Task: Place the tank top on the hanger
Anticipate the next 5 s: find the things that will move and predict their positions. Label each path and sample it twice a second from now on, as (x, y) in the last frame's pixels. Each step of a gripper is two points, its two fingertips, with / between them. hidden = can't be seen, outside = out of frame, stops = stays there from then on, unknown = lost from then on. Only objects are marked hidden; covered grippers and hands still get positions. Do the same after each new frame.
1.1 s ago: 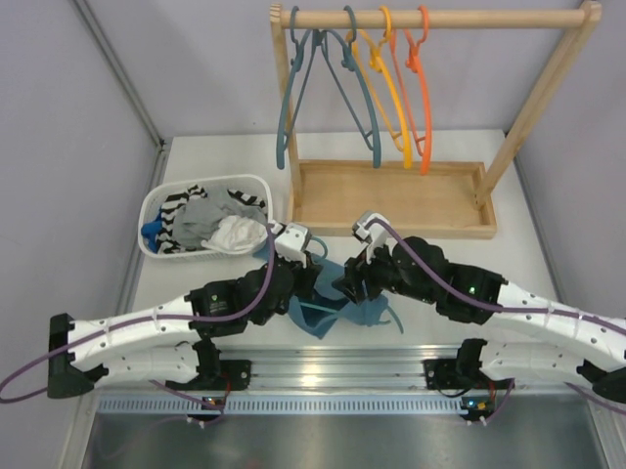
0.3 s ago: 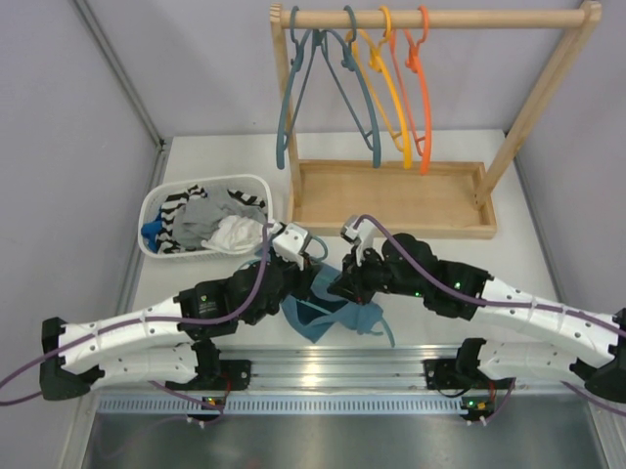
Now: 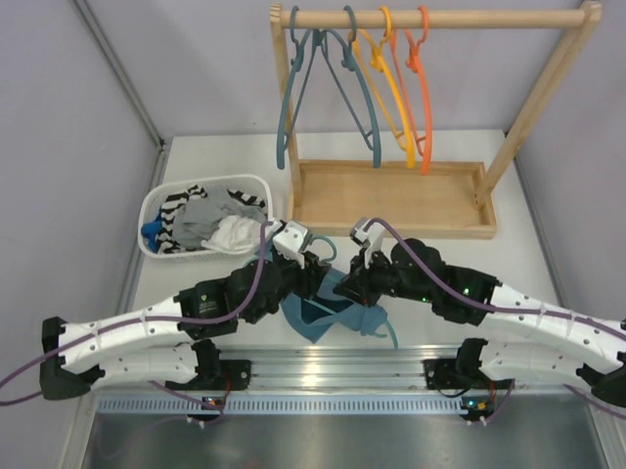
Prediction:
blue tank top: (327, 300) (329, 297) (341, 278) (373, 255) (419, 224) (453, 177) (462, 167) (476, 150) (479, 141) stops
light teal plastic hanger: (330, 293) (345, 283) (377, 249) (430, 214) (467, 170) (485, 120) (495, 112) (508, 95) (509, 86) stops
robot's left gripper: (319, 258)/(329, 264) (321, 245)/(336, 254) (311, 236)/(326, 244) (307, 234)/(321, 242) (293, 233)/(306, 241) (275, 227)/(288, 236) (269, 226)/(282, 235) (279, 226)/(293, 236) stops
robot's right gripper: (335, 287)/(336, 285) (352, 282)/(354, 281) (386, 252)/(388, 252) (440, 213)/(442, 214) (472, 166)/(474, 167) (497, 111)/(499, 112) (507, 104)/(509, 105) (521, 84)/(524, 84) (520, 75)/(523, 76) (514, 70)/(517, 71) (511, 76)/(514, 76)

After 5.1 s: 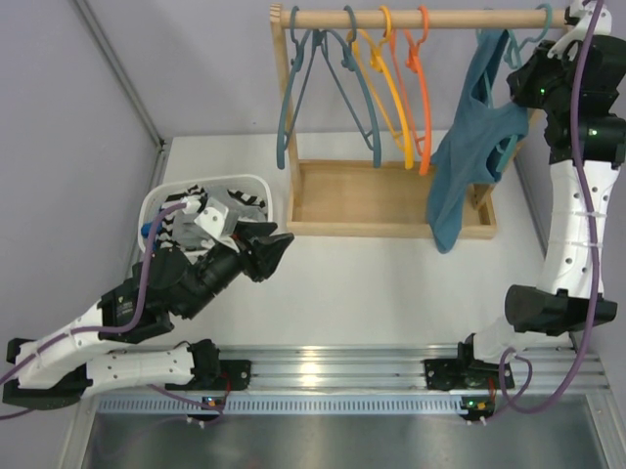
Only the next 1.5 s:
light teal plastic hanger: (505, 86) (514, 91) stops
robot's left gripper: (278, 224)/(293, 234) (281, 225)/(296, 235) (284, 226)/(299, 234) (305, 250)/(320, 256)
robot's right gripper: (512, 77)/(515, 78) (504, 78)/(542, 85) (486, 154)/(526, 160) (429, 246)/(456, 249)

